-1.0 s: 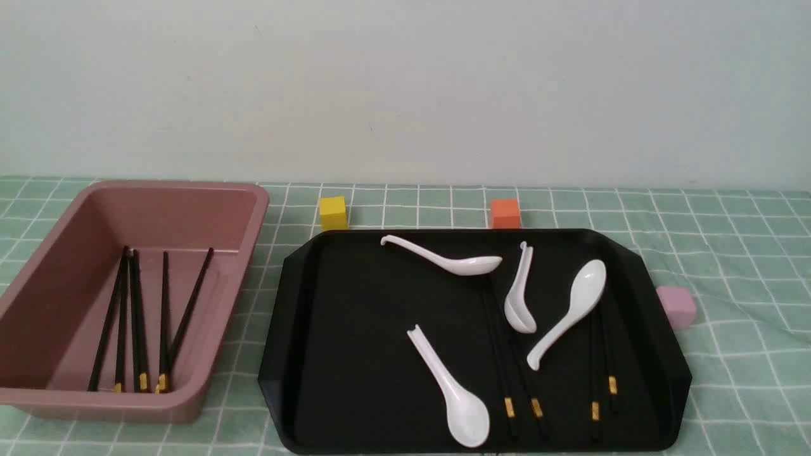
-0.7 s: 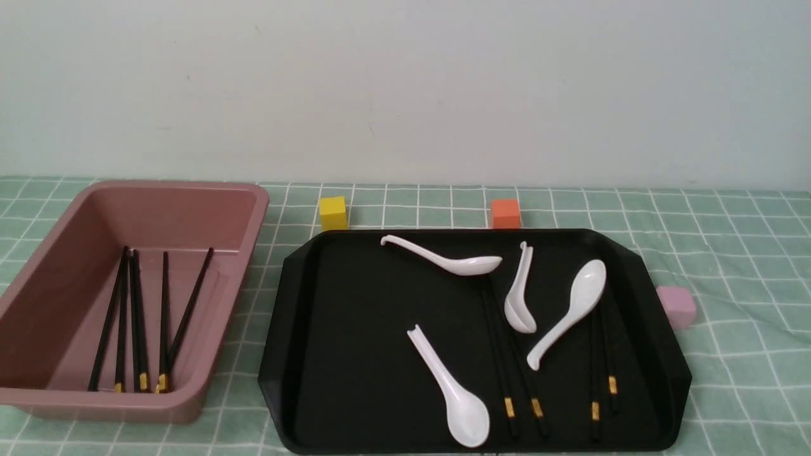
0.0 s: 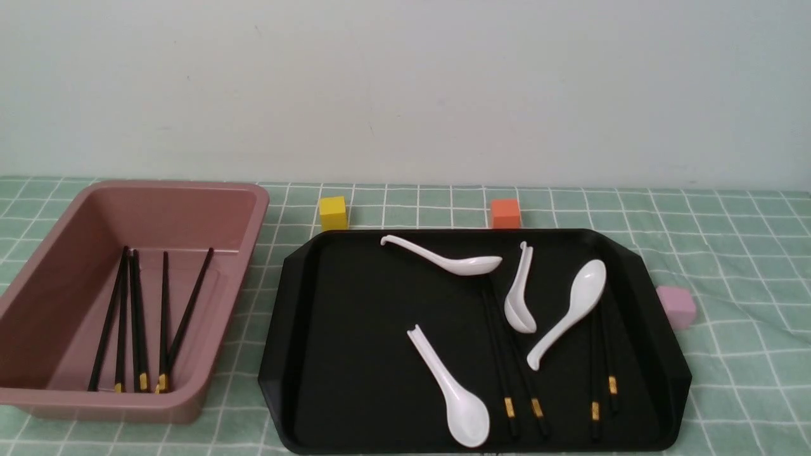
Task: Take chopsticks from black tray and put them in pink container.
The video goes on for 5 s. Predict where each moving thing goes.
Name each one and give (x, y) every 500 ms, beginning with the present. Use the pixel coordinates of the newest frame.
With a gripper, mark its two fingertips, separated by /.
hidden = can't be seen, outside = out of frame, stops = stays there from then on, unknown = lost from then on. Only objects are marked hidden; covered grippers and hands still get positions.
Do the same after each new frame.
black chopstick with gold band: (498, 355) (498, 355) (498, 355) (498, 355) (498, 355) (498, 355) (498, 355) (498, 355) (502, 357) (418, 260) (245, 175)
black chopstick with gold band: (517, 356) (517, 356) (517, 356) (517, 356) (517, 356) (517, 356) (517, 356) (517, 356) (515, 357) (428, 260) (254, 177)
white soup spoon: (447, 260) (447, 260) (447, 260) (447, 260) (447, 260) (447, 260) (447, 260) (447, 260) (433, 267) (425, 269) (424, 269)
robot's right gripper: outside outside outside outside outside outside/(556, 454) (503, 396)/(544, 386) (494, 425)/(548, 414) (522, 433)/(538, 430) (531, 405)/(549, 402) (222, 284)/(240, 284)

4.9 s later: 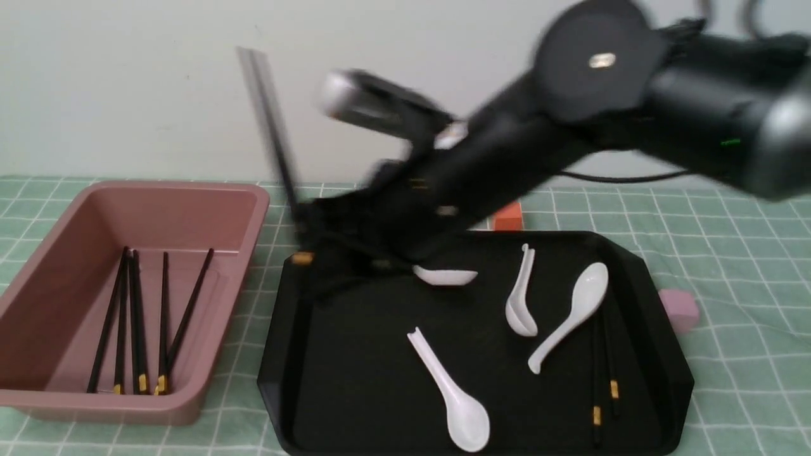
black chopstick with gold band: (274, 165) (129, 215) (111, 309) (106, 314) stops
black chopstick with gold band: (283, 166) (138, 219) (145, 322) stops
robot's right gripper: (298, 284)/(316, 284) (118, 323)/(142, 324) (139, 315)/(164, 311) (489, 200)/(490, 200) outside (791, 418)/(793, 417) (790, 416)/(794, 414) outside outside outside outside

